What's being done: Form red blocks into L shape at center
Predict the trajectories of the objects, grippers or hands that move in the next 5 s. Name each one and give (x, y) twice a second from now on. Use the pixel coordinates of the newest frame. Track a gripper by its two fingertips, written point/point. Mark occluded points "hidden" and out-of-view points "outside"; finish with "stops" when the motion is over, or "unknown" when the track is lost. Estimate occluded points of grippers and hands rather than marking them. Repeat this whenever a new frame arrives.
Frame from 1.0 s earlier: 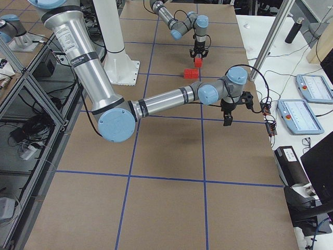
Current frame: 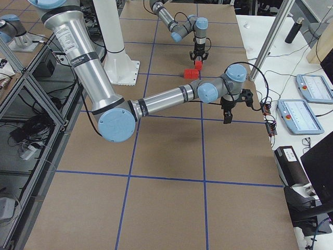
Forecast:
red cube block: (198, 65) (197, 66) (197, 67) (195, 68) (194, 68) stops
robot's left gripper: (194, 65)/(201, 65) (194, 65)/(200, 65) (193, 66)/(199, 66) (190, 67)/(197, 67) (189, 67)/(196, 68) (189, 67)/(196, 68) (189, 68)/(196, 68) (189, 68)/(196, 68) (186, 67)/(197, 68) (187, 66)/(197, 67) (193, 51)/(204, 52)

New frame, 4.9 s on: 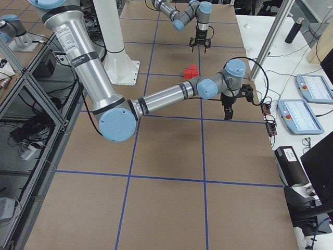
robot's left gripper: (192, 53)/(204, 54) (199, 33)/(209, 35) (200, 11)/(203, 16) outside/(196, 5) outside outside/(186, 0) outside stops
robot's right gripper: (224, 106)/(226, 119) (226, 108)/(228, 122) (223, 121)/(225, 135) (224, 129)/(225, 145) (215, 141)/(215, 159) (207, 146)/(205, 164) (198, 143)/(195, 161) (195, 145)/(192, 163) (194, 146)/(192, 164) (192, 150)/(191, 168) (192, 151)/(191, 169)

